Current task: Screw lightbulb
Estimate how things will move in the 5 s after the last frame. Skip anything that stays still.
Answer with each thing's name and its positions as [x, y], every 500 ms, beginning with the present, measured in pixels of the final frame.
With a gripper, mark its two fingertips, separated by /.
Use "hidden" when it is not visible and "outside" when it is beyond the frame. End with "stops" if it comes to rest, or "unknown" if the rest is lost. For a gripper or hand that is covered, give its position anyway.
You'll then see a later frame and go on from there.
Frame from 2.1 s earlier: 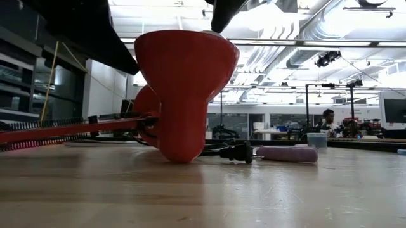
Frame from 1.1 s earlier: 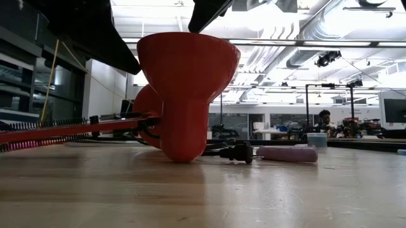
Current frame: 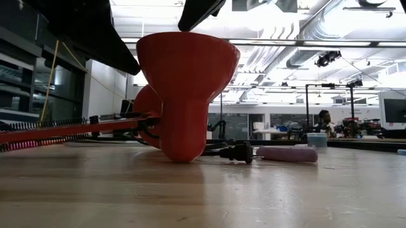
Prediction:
robot's left gripper: [142, 62]/[142, 62] [137, 62]/[137, 62] [122, 15]/[122, 15] [157, 19]/[157, 19] outside outside [170, 20]/[170, 20] [180, 40]/[180, 40] [179, 32]/[179, 32] outside [185, 16]/[185, 16]
robot's right gripper: [182, 29]/[182, 29] [187, 17]/[187, 17] [216, 17]/[216, 18] [214, 29]/[214, 29] [265, 16]/[265, 16] [225, 7]/[225, 7] [213, 24]/[213, 24] [223, 4]/[223, 4] [222, 10]/[222, 10] [216, 40]/[216, 40] [205, 47]/[205, 47]

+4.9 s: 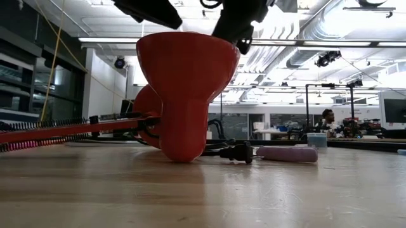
red desk lamp: [166, 98] [166, 99] [167, 100] [165, 101] [162, 102] [162, 103] [163, 103] [164, 103] [164, 104] [162, 106] [160, 108]
white light bulb: [188, 63] hidden hidden hidden hidden [182, 71] [183, 70] [183, 70] hidden hidden [176, 76]
robot's left gripper: [180, 13]/[180, 13] [186, 38]/[186, 38] [186, 44]/[186, 44] [187, 48]/[187, 48] [182, 50]/[182, 50] [182, 51]/[182, 51] [168, 24]/[168, 24] [174, 29]/[174, 29] [183, 49]/[183, 49] [178, 56]/[178, 56] [173, 49]/[173, 49]
robot's right gripper: [210, 43]/[210, 43] [197, 47]/[197, 47] [195, 55]/[195, 55] [195, 61]/[195, 61] [201, 63]/[201, 63] [205, 55]/[205, 56] [208, 42]/[208, 42] [192, 51]/[192, 51] [189, 58]/[189, 58] [194, 62]/[194, 62] [197, 44]/[197, 44]

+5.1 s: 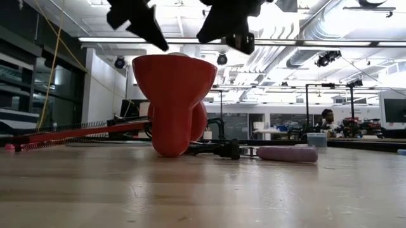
red desk lamp: [160, 108] [160, 108] [162, 109] [165, 109] [167, 109] stops
white light bulb: [176, 76] [176, 76] [180, 78] [182, 78] stops
robot's left gripper: [170, 42]/[170, 42] [153, 6]/[153, 6] [170, 45]/[170, 45] [181, 60]/[181, 60] [174, 61]/[174, 61] [165, 25]/[165, 25] [142, 1]/[142, 1] [139, 1]/[139, 1] [139, 2]/[139, 2] [142, 9]/[142, 9] outside
robot's right gripper: [199, 39]/[199, 39] [197, 45]/[197, 45] [188, 59]/[188, 59] [187, 64]/[187, 64] [191, 66]/[191, 66] [196, 39]/[196, 39] [223, 13]/[223, 13] [218, 2]/[218, 2] outside outside/[194, 22] [221, 45]/[221, 47]

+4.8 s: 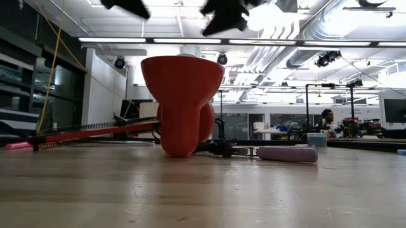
red desk lamp: [169, 108] [169, 108] [169, 108] [169, 108] [169, 108] [169, 108] [170, 108] [170, 107] [166, 106] [162, 105] [159, 104]
white light bulb: [184, 77] [184, 77] [183, 77] [183, 77] [183, 77] hidden hidden hidden hidden hidden [176, 72]
robot's left gripper: [151, 14]/[151, 14] [175, 28]/[175, 28] [172, 37]/[172, 37] [178, 46]/[178, 46] [189, 59]/[189, 59] [189, 67]/[189, 67] [187, 69]/[187, 69] [184, 67]/[184, 67] [171, 52]/[171, 52] [170, 11]/[170, 11] [188, 46]/[188, 46]
robot's right gripper: [200, 12]/[200, 32] [206, 51]/[206, 51] [203, 56]/[203, 56] [190, 26]/[190, 26] [180, 47]/[180, 47] [178, 52]/[178, 52] [177, 66]/[177, 66] [185, 70]/[185, 70] [206, 75]/[206, 75] [215, 46]/[215, 46] [183, 19]/[183, 19]

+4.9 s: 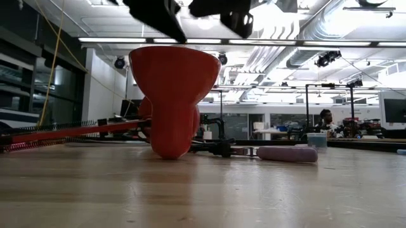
red desk lamp: [159, 104] [160, 104] [162, 104] [156, 108] [154, 109] [154, 109] [154, 108] [149, 108] [134, 109] [127, 110] [127, 110]
robot's left gripper: [187, 33]/[187, 33] [180, 67]/[180, 67] [176, 67]/[176, 67] [156, 33]/[156, 33] [173, 6]/[172, 6] [187, 62]/[187, 62] [185, 77]/[185, 77] [173, 76]/[173, 76] [155, 45]/[155, 45] [161, 12]/[161, 12] [182, 52]/[182, 52]
robot's right gripper: [191, 12]/[191, 12] [167, 42]/[167, 42] [185, 61]/[185, 61] [204, 72]/[204, 72] [206, 37]/[206, 37] [176, 37]/[176, 37] [180, 57]/[180, 57] [187, 69]/[187, 69] [193, 74]/[193, 74] [199, 35]/[199, 35] [165, 20]/[165, 20]

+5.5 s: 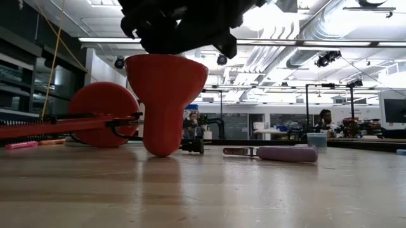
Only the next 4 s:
red desk lamp: [127, 110] [128, 110] [113, 112] [97, 114] [94, 115] [94, 115] [96, 114] [111, 115] [131, 110]
white light bulb: [172, 77] [173, 78] [175, 82] [177, 87] [177, 87] [177, 87] hidden hidden hidden
robot's left gripper: [190, 69]/[190, 69] [179, 63]/[179, 63] [155, 52]/[155, 52] [137, 15]/[137, 15] [105, 22]/[105, 22] [25, 27]/[25, 27] outside [26, 132]/[26, 132] [63, 131]/[63, 131]
robot's right gripper: [168, 51]/[168, 51] [184, 73]/[184, 73] [188, 79]/[188, 79] [198, 54]/[198, 54] [180, 29]/[183, 40] [173, 60]/[178, 67] [174, 85]/[177, 88] [184, 94]/[184, 93] [199, 76]/[199, 76]

